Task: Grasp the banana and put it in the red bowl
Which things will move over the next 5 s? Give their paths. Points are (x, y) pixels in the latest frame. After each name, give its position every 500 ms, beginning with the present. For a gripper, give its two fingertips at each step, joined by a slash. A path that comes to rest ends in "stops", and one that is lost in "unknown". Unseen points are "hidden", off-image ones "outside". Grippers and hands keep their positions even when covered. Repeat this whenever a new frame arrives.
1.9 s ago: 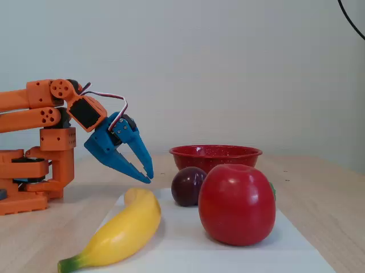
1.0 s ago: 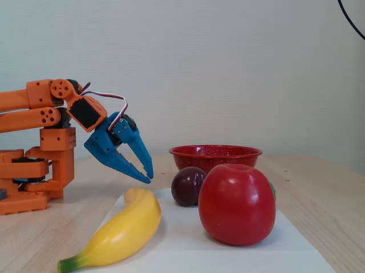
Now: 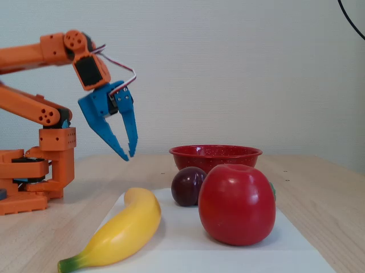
yellow banana: (123, 232) (123, 232) (123, 232) (123, 232) (123, 232) (123, 232) (123, 232) (125, 232) (130, 222) (140, 175) (149, 128)
blue robot gripper: (128, 160)/(132, 156) (128, 146)/(133, 144) (129, 141)/(137, 140) (121, 159)/(146, 163) (112, 188)/(180, 186) (111, 215)/(202, 190) (108, 225)/(199, 206) (113, 228)/(183, 222) (125, 221)/(169, 225) (138, 180)/(182, 184) (151, 140)/(195, 144)

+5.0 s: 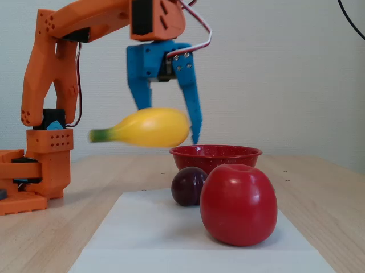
yellow banana: (149, 128) (197, 78) (188, 87) (190, 118) (200, 136) (214, 145) (211, 144) stops
blue robot gripper: (151, 140)/(195, 144) (194, 98)/(225, 89) (185, 101)/(209, 93) (188, 130)/(210, 121) (194, 142)/(216, 129) (201, 142)/(224, 123) (204, 115)/(214, 107) (194, 88)/(197, 84) (173, 91)/(176, 85) (175, 121)/(176, 115) (185, 126)/(185, 120)

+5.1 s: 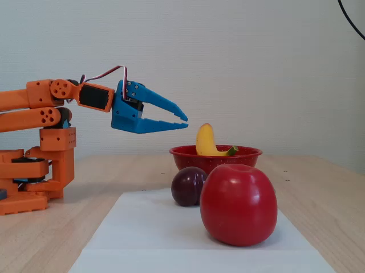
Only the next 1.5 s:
blue robot gripper: (188, 126)/(188, 120) (165, 165)/(166, 160) (149, 184)/(152, 179) (149, 184)/(152, 179)

